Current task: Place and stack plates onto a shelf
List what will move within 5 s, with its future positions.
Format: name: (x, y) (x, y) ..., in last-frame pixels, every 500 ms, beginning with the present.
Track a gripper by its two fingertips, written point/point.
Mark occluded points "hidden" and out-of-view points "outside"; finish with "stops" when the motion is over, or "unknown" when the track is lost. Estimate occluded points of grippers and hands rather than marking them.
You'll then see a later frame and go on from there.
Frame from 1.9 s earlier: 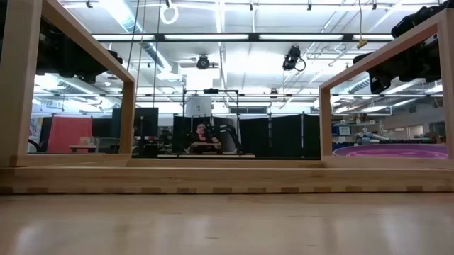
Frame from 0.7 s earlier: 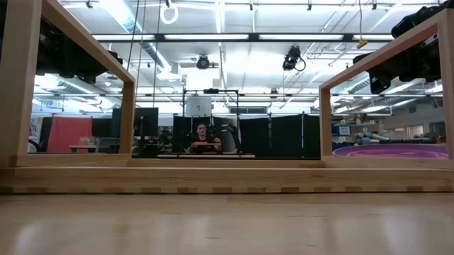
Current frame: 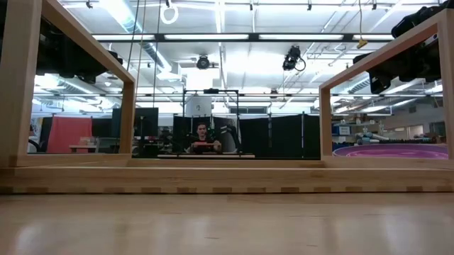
robot's right gripper: (354, 62)/(353, 63) (353, 62)/(352, 63) (353, 41)/(352, 42) (359, 15)/(357, 18) (359, 8)/(354, 20) (347, 19)/(348, 29) (353, 37)/(359, 43) (352, 74)/(358, 78) (357, 106)/(362, 109) (360, 126)/(362, 129) (368, 143)/(368, 146)

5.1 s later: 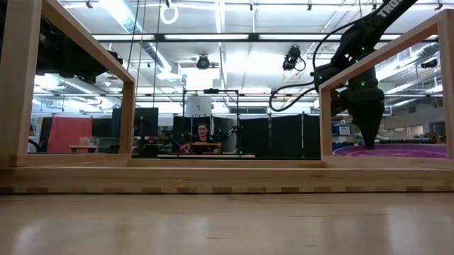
pink translucent plate: (397, 152) (397, 152) (399, 152) (401, 153) (399, 151) (361, 125) (314, 93) (274, 65) (265, 41) (275, 48) (291, 75)
robot's right gripper: (370, 145)/(370, 148) (377, 153)/(375, 155) (379, 156)/(378, 156) (379, 156)/(379, 156) (383, 147)/(383, 147) (356, 110)/(356, 110) (317, 75)/(317, 75) (284, 59)/(284, 59) (271, 34)/(271, 34) (271, 30)/(270, 31) (292, 89)/(292, 90)

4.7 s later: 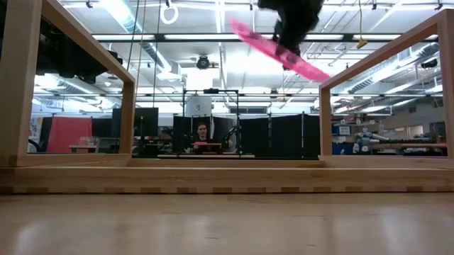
pink translucent plate: (279, 50) (299, 92) (319, 133) (320, 144) (318, 150) (322, 166) stops
robot's left gripper: (122, 61)/(117, 56) (122, 61)/(117, 56) (122, 61)/(117, 56) (122, 61)/(117, 56) (122, 61)/(117, 56) (122, 61)/(117, 56) (122, 61)/(117, 56) (120, 35)/(114, 24) (105, 19)/(97, 4) outside outside
robot's right gripper: (278, 56)/(278, 56) (299, 102)/(298, 102) (309, 122)/(309, 122) (306, 131)/(306, 131) (306, 131)/(305, 132) (305, 132)/(301, 134) (305, 131)/(300, 135) (299, 129)/(293, 132) stops

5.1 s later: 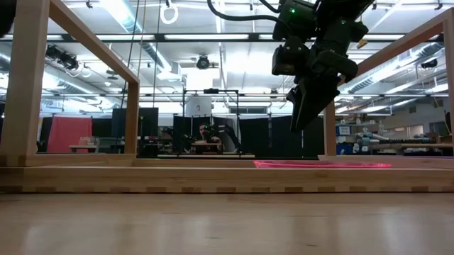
robot's right gripper: (299, 129)/(293, 132) (297, 128)/(292, 131) (296, 128)/(291, 131) (295, 127)/(290, 131) (295, 127)/(290, 131) (295, 127)/(290, 131) (295, 127)/(290, 131) (295, 127)/(290, 131) (295, 127)/(290, 131) (295, 127)/(290, 131) (282, 120)/(279, 125)

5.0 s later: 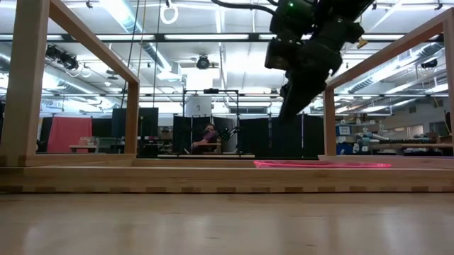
teal translucent plate: hidden hidden hidden (205, 32) (198, 58) (195, 62) stops
robot's left gripper: outside outside (180, 30)/(180, 30) (182, 55)/(182, 55) (169, 70)/(169, 70) stops
robot's right gripper: (282, 120)/(279, 125) (262, 105)/(261, 112) (275, 93)/(275, 96) (261, 63)/(267, 66) (245, 46)/(251, 53) (229, 23)/(236, 31) (222, 29)/(228, 36) (221, 42)/(228, 48) (226, 55)/(233, 60) (216, 61)/(223, 66) (218, 64)/(221, 67)

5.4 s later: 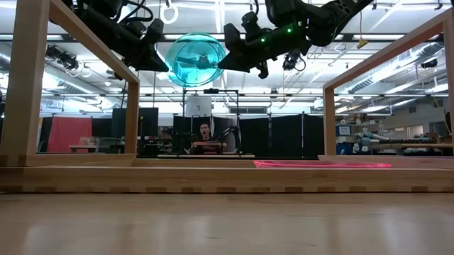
teal translucent plate: (195, 60) (196, 61) (209, 59) (225, 57) (282, 32) (307, 49) (321, 108) (323, 133) (324, 134) (324, 137) (321, 140)
robot's right gripper: (219, 65)/(220, 66) (220, 66)/(220, 66) (240, 75)/(241, 75) (249, 66)/(250, 66) (306, 44)/(306, 44) (310, 43)/(310, 43) (316, 100)/(316, 101) (312, 113)/(312, 114) (313, 113)/(311, 115) (311, 111)/(307, 118) (311, 108)/(304, 121)

